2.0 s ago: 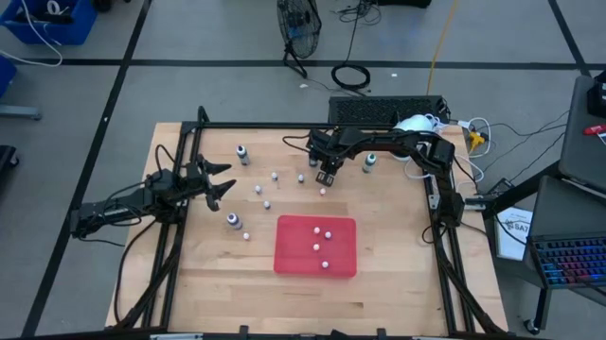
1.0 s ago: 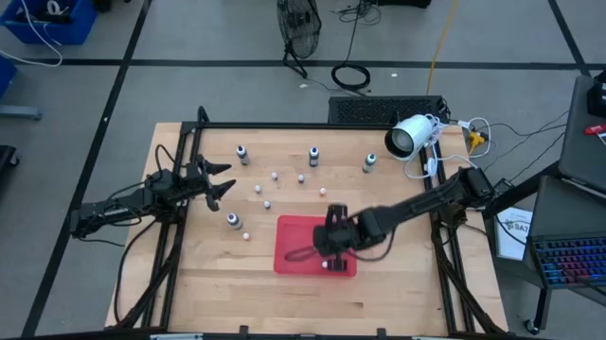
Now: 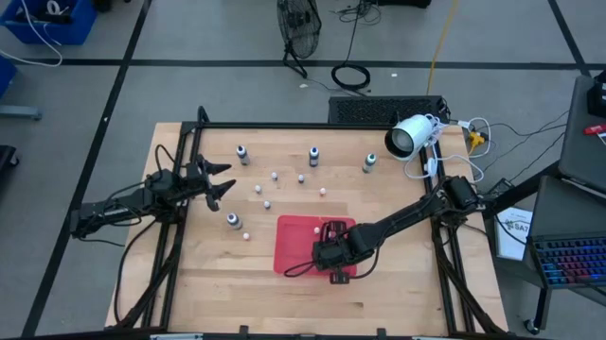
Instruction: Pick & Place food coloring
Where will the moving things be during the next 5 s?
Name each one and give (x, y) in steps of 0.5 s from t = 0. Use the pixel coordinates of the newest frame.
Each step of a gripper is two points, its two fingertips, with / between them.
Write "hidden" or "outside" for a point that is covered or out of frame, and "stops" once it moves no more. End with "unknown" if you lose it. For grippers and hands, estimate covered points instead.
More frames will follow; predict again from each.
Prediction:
robot's right gripper: (327, 256)/(327, 252) (330, 255)/(330, 248) (328, 258)/(328, 249) (316, 197)/(318, 187) (321, 187)/(324, 175) (320, 192)/(322, 179) (321, 191)/(323, 179) (320, 196)/(321, 184) stops

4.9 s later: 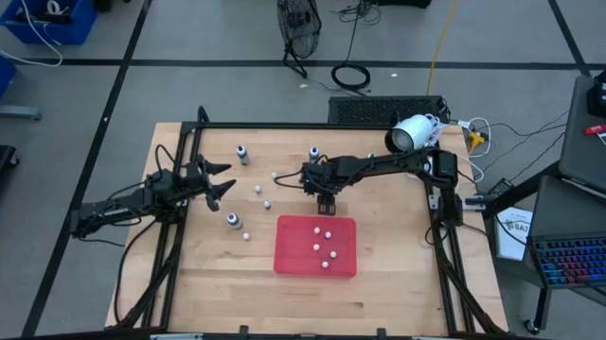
robot's right gripper: (320, 196)/(320, 187) (321, 191)/(321, 189) (331, 211)/(331, 208) (336, 235)/(336, 232) (333, 228)/(333, 225) (331, 235)/(330, 229) (337, 227)/(337, 220) (364, 165)/(371, 154) (364, 163)/(375, 150) (364, 166)/(375, 155) (362, 165)/(371, 156)

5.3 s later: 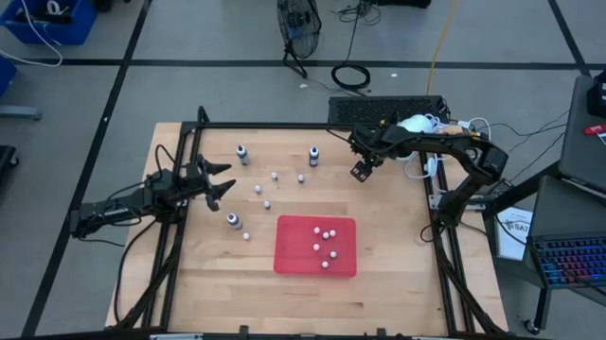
robot's right gripper: (361, 166)/(370, 157) (362, 163)/(367, 158) (345, 180)/(348, 173) (343, 227)/(346, 220) (342, 232)/(344, 225) (340, 231)/(344, 219) (338, 227)/(343, 214) (316, 164)/(323, 153) (317, 146)/(323, 136) (311, 153)/(316, 143) (309, 159)/(314, 148)

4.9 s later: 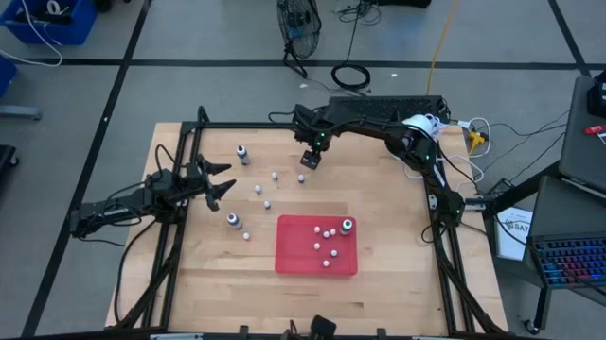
robot's right gripper: (310, 159)/(316, 148) (308, 159)/(314, 148) (308, 160)/(314, 149) (310, 162)/(315, 152) (308, 159)/(313, 149) (309, 160)/(314, 150) (309, 159)/(312, 154) (307, 191)/(309, 182) (342, 257)/(346, 249) stops

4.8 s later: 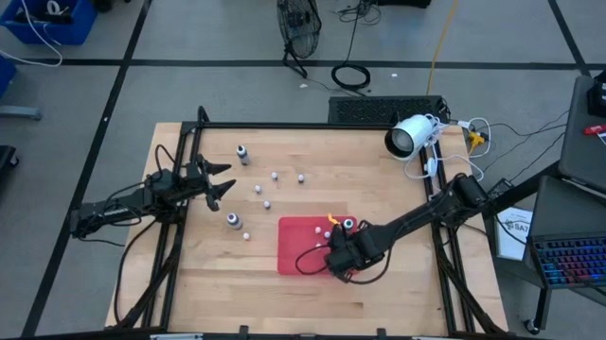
robot's right gripper: (346, 254)/(350, 247) (339, 261)/(347, 249) (344, 243)/(350, 234) (366, 218)/(366, 206) (376, 215)/(373, 202) (376, 195)/(377, 182) (403, 189)/(402, 177) (386, 199)/(386, 188) (381, 204)/(381, 193) stops

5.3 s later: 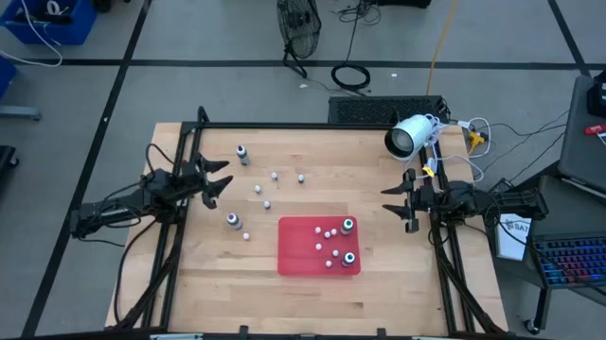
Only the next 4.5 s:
robot's left gripper: (230, 161)/(234, 175) (230, 161)/(237, 170) (261, 148)/(270, 159) (299, 154)/(301, 169) (303, 168)/(302, 183) (301, 170)/(301, 185) (301, 172)/(302, 186) (301, 173)/(302, 185) (301, 177)/(301, 180) (300, 179)/(301, 183)

